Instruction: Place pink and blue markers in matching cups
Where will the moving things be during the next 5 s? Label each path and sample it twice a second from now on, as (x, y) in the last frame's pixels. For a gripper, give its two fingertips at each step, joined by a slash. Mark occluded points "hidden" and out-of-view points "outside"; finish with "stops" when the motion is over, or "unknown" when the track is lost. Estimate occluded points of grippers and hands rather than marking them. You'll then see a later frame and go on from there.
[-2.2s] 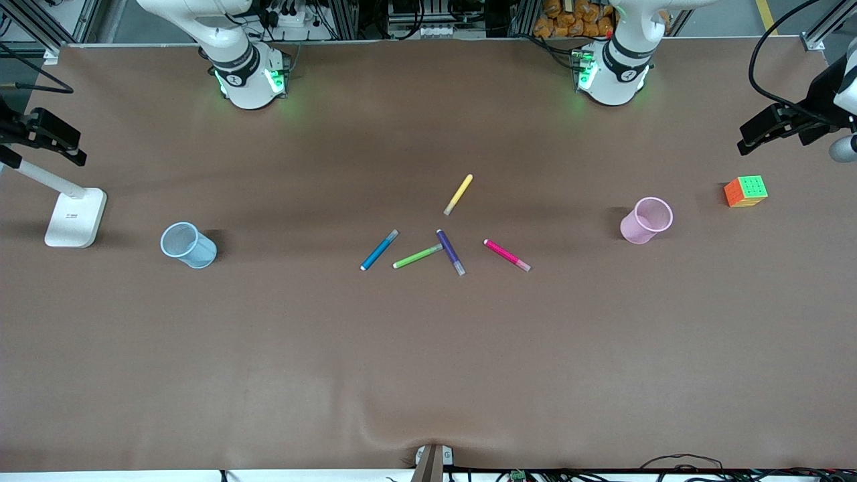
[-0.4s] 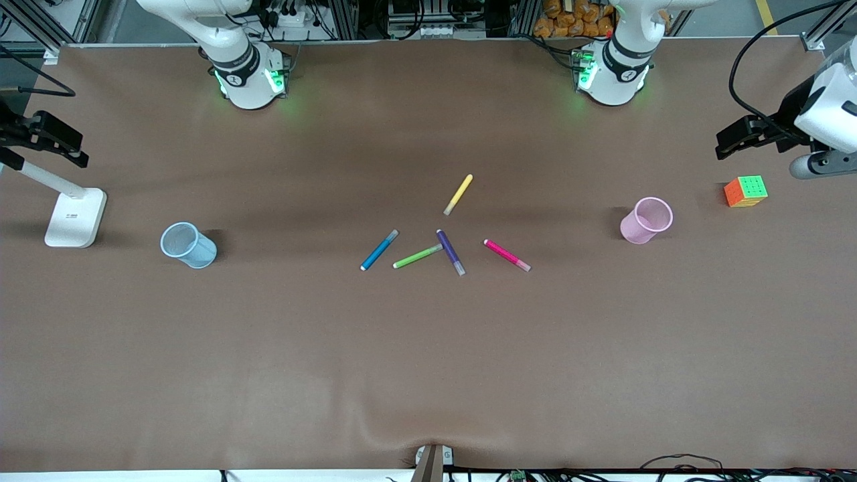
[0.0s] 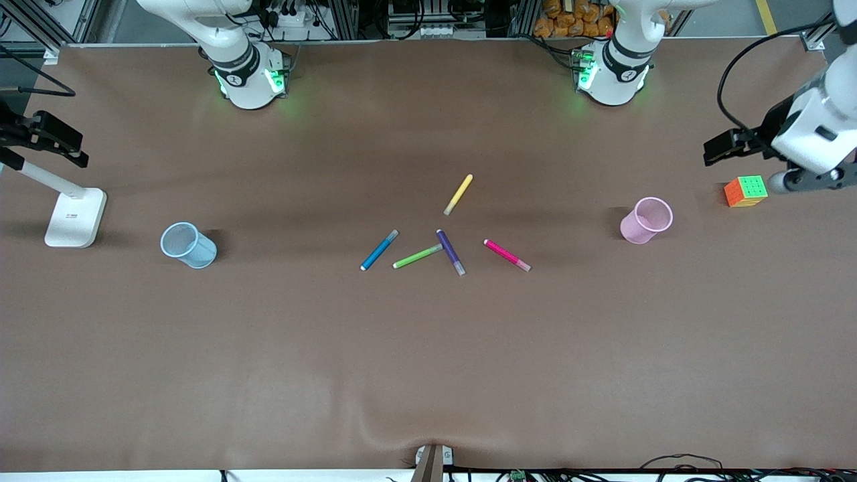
robot's left gripper: (709, 164)/(763, 157) (680, 183)/(731, 179) (666, 195)/(715, 191) (615, 211)/(659, 204) (589, 223)/(629, 209) (587, 229)/(624, 211) (572, 234)/(605, 211) (548, 245)/(576, 219) (530, 258)/(553, 230) (517, 266)/(536, 237) (512, 273)/(527, 243)
robot's right gripper: (24, 165)/(84, 163) (24, 166)/(84, 163) (26, 168)/(85, 166) (27, 173)/(85, 171) (45, 189)/(99, 188) (63, 209)/(113, 208) (93, 200)/(141, 209) (120, 196)/(165, 210) (174, 208)/(214, 227) (255, 208)/(288, 232) (314, 208)/(345, 232)

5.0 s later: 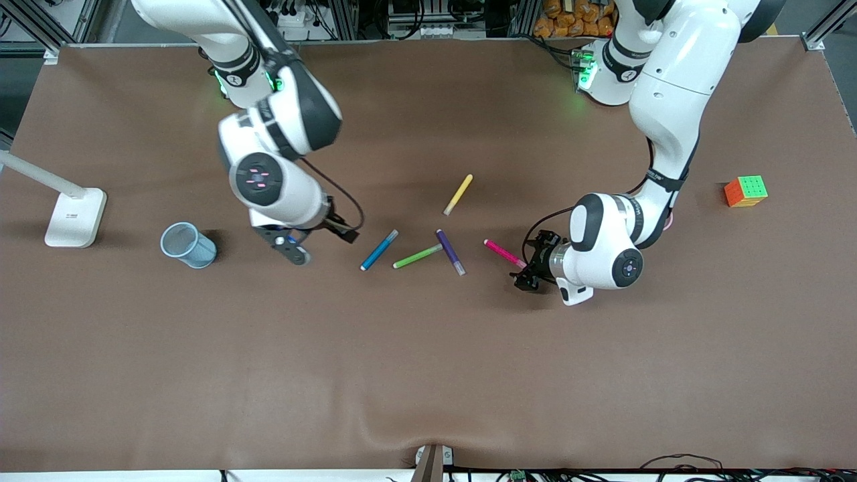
blue marker: (379, 249) (379, 249) (379, 249) (379, 249) (379, 249) (379, 249) (378, 250) (349, 248) (301, 243) (210, 240) (181, 238)
pink marker: (506, 254) (506, 254) (506, 254) (507, 254) (508, 253) (511, 258) (524, 262) (556, 255) (595, 243) (638, 230) (665, 224)
robot's left gripper: (512, 273)/(526, 243) (514, 273)/(528, 242) (512, 273)/(525, 243) (513, 272)/(523, 249) (517, 262)/(519, 255) (517, 263)/(520, 256) (530, 273)/(532, 266) (574, 266)/(579, 258) (611, 256)/(616, 249) (649, 246)/(656, 240) (677, 241)/(685, 236)
robot's right gripper: (319, 209)/(350, 233) (353, 215)/(381, 238) (374, 220)/(397, 239) (383, 223)/(401, 238) (391, 227)/(401, 235) (392, 226)/(400, 233) (394, 228)/(398, 231) (377, 224)/(380, 227) (319, 207)/(324, 211) (227, 199)/(232, 202) (190, 198)/(196, 202)

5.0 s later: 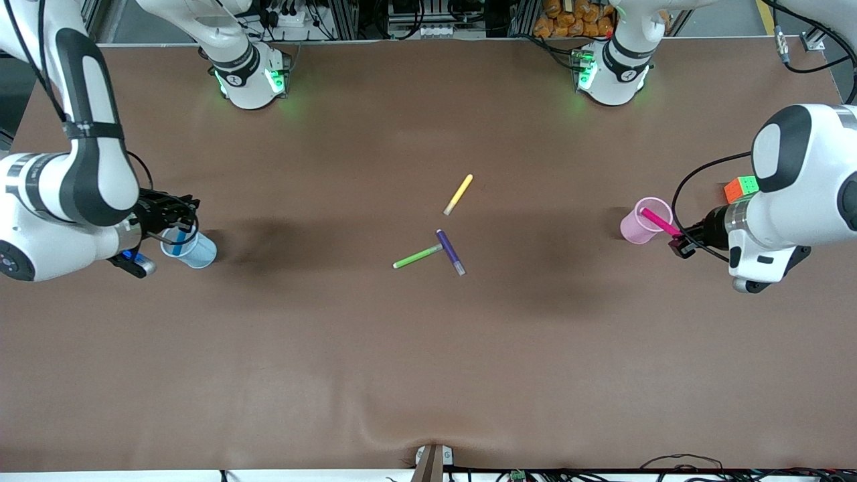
pink marker: (664, 224) (671, 224) (669, 225) (665, 224) (663, 224) (645, 221) stops
robot's left gripper: (677, 242)/(684, 236) (684, 241)/(692, 236) (684, 239)/(691, 234) (677, 238)/(683, 233) (675, 236)/(681, 232) (670, 240)/(693, 224) (694, 249)/(726, 227) (706, 243)/(743, 221) (722, 217)/(770, 202) (726, 198)/(778, 184) (731, 187)/(784, 175)
robot's right gripper: (191, 199)/(197, 202) (185, 198)/(190, 201) (183, 201)/(191, 206) (161, 198)/(193, 216) (132, 206)/(169, 217) (74, 212)/(119, 219) (70, 197)/(124, 199) (46, 175)/(102, 176) (25, 179)/(81, 174) (33, 179)/(89, 174) (39, 177)/(94, 172)

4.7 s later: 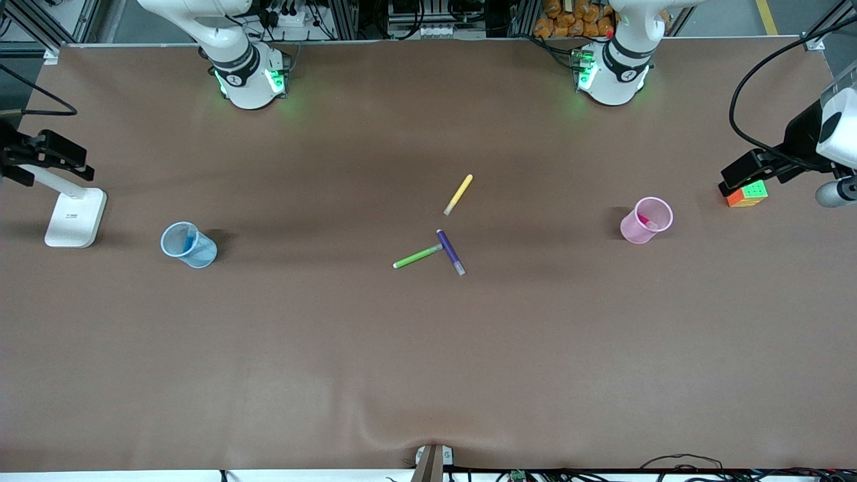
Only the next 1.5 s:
robot's left gripper: (727, 194)/(779, 180) (735, 186)/(789, 175) (738, 175)/(794, 164) (739, 173)/(795, 162)

